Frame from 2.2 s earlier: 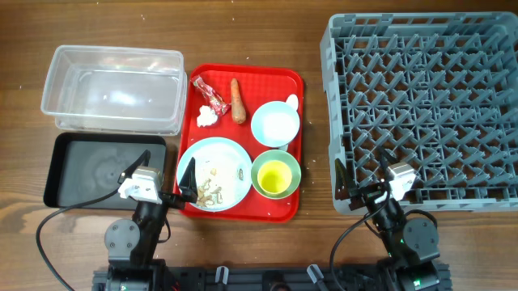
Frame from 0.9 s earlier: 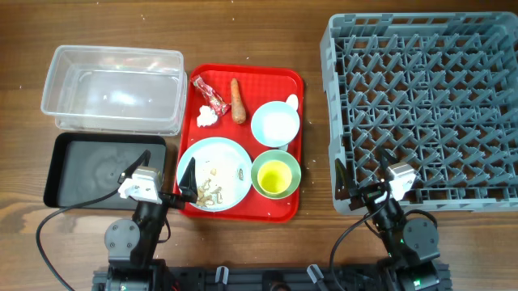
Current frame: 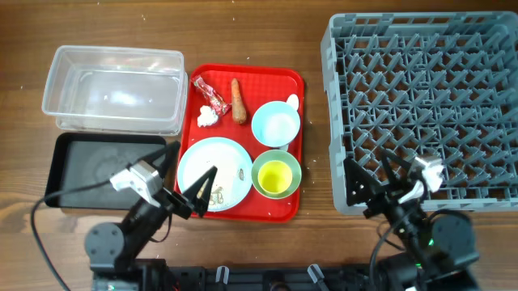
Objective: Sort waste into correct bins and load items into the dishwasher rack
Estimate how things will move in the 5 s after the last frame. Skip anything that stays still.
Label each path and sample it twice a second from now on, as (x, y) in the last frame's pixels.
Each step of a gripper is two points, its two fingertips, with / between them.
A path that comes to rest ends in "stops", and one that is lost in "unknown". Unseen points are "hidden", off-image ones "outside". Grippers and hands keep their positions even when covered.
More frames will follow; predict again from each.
yellow cup: (274, 176) (274, 176) (275, 176) (276, 175) (259, 115) (259, 107) (259, 110) (272, 114) (326, 130) (379, 145) (397, 162)
robot's left gripper: (178, 142)/(213, 165) (213, 138)/(244, 137) (248, 171)/(276, 178) (262, 175)/(262, 175) (231, 100)/(231, 100) (244, 110)/(244, 110) (257, 116)/(257, 116) (265, 125)/(265, 125) (280, 126)/(280, 126) (250, 103)/(258, 103) (247, 107)/(254, 105)
robot's right gripper: (345, 159)/(381, 151) (329, 114)/(372, 117) (337, 115)/(379, 125) (337, 115)/(380, 125) (315, 100)/(354, 100) (283, 154)/(282, 111) (278, 126)/(285, 100) (288, 141)/(288, 102) (277, 141)/(276, 115) (334, 115)/(354, 111) (383, 148)/(409, 161)

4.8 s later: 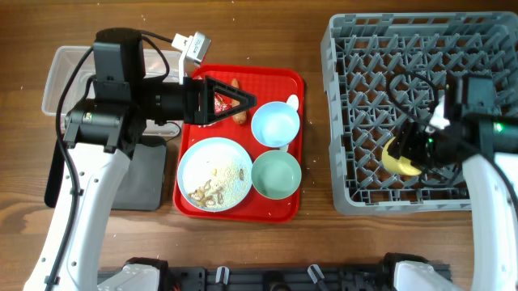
yellow cup: (401, 157) (390, 170) (390, 170) hidden hidden (390, 170) stops
green bowl: (276, 175) (276, 175) (276, 175) (279, 172) (369, 130) (497, 76) (496, 84) (482, 93) (462, 99) (462, 99) (454, 105)
light blue bowl: (275, 124) (275, 124) (275, 124) (273, 119) (269, 112) stops
robot's left gripper: (247, 102)/(255, 101) (247, 107)/(255, 104) (190, 131)/(226, 116) (136, 144)/(175, 122) stops
robot's right gripper: (391, 147)/(418, 161) (379, 141)/(413, 156) (285, 162)/(308, 161) (296, 167)/(298, 167) (364, 127)/(364, 127) outside outside (466, 82)/(488, 81) (359, 85)/(391, 79) (480, 79)/(483, 82) (469, 99)/(469, 99)

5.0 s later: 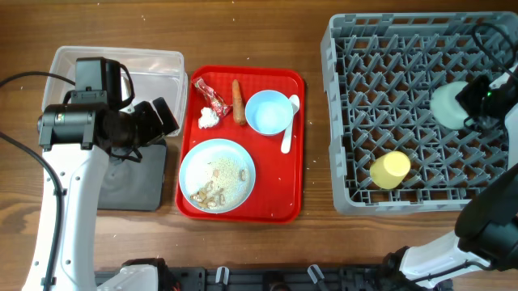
light blue bowl: (269, 112) (269, 112) hidden hidden hidden (444, 92) (434, 94) (439, 94) (439, 91) (430, 88) (436, 88)
robot's right gripper: (469, 99)/(469, 99) (321, 85)/(340, 87) (295, 108)/(297, 109) (382, 78)/(382, 78) (474, 98)/(474, 99) (462, 100)/(462, 100) (454, 99)/(454, 99) (454, 103)/(454, 103) (456, 94)/(456, 94) (442, 84)/(443, 84) (450, 84)/(451, 84)

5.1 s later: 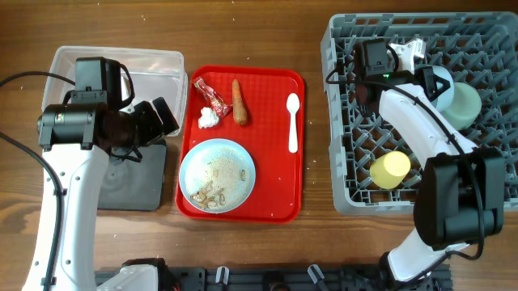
light blue bowl: (437, 88) (430, 90) (414, 97) (392, 105) stops
white plastic spoon: (293, 121) (293, 121) (293, 121) (293, 121) (293, 121) (293, 121) (312, 107) (332, 92) (347, 90) (349, 99) (349, 99)
robot's right gripper: (450, 84)/(450, 84) (445, 85)/(446, 85) (401, 85)/(411, 79) (360, 87)/(368, 86) (387, 109)/(388, 109) (289, 115)/(304, 114) (293, 120)/(297, 119) (326, 86)/(330, 86) (342, 72)/(357, 71) (244, 114)/(259, 108) (268, 112)/(304, 97)

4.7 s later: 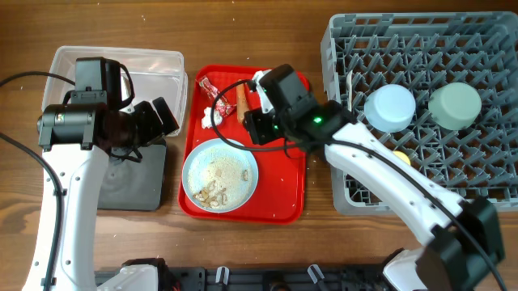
carrot: (243, 103) (243, 103) (243, 103) (243, 103) (243, 103) (243, 103) hidden hidden (104, 155) (114, 179) (117, 201)
robot's left gripper: (135, 144)/(174, 122) (135, 144)/(174, 122) (135, 144)/(174, 122) (135, 144)/(174, 122) (135, 144)/(174, 122) (153, 120)/(189, 100) (238, 116)/(264, 113) (247, 112)/(257, 111) (186, 115)/(196, 110) (115, 197)/(116, 187) (111, 177)/(121, 139)
robot's right gripper: (246, 120)/(264, 113) (278, 129)/(323, 108) (342, 136)/(396, 113) (337, 165)/(380, 152) (331, 163)/(373, 148) stops

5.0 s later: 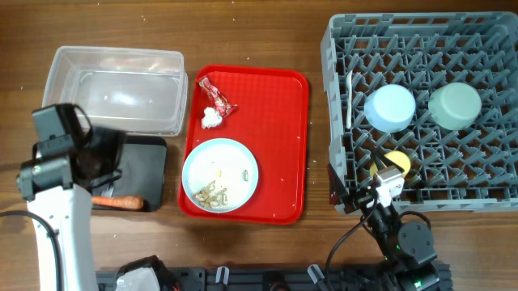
crumpled white napkin: (212, 118) hidden hidden hidden (159, 108) (159, 108) (159, 108) hidden (159, 108) (159, 108) hidden
red candy wrapper: (217, 97) hidden hidden (217, 97) (217, 97) hidden hidden hidden (144, 82) (156, 87) hidden
robot's left gripper: (111, 177)/(121, 139) (207, 132)/(238, 132) (209, 119)/(219, 119) (149, 84)/(155, 81) (192, 76)/(221, 70) (207, 103)/(228, 99) (212, 103)/(223, 101) (211, 88)/(211, 88) (143, 68)/(143, 68) (141, 92)/(147, 74) (172, 93)/(199, 78)

